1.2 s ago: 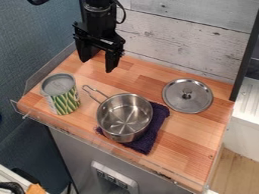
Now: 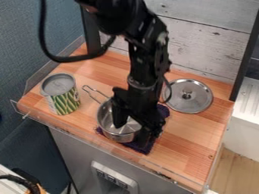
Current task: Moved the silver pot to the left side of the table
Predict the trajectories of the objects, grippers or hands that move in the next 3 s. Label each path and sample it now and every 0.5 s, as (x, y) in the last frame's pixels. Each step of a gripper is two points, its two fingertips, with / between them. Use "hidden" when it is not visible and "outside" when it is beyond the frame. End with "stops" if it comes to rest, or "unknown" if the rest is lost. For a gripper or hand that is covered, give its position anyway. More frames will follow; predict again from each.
silver pot: (123, 117) (122, 116) (120, 104) (116, 77) (109, 61) (104, 69) (101, 72)
green and yellow can: (61, 94) (61, 94) (54, 95) (50, 96) stops
black robot gripper: (118, 127)/(141, 147) (124, 132)/(139, 148) (128, 117)/(136, 128) (127, 85)/(133, 93) (121, 67)/(126, 74) (111, 73)/(122, 80) (101, 73)/(120, 80)

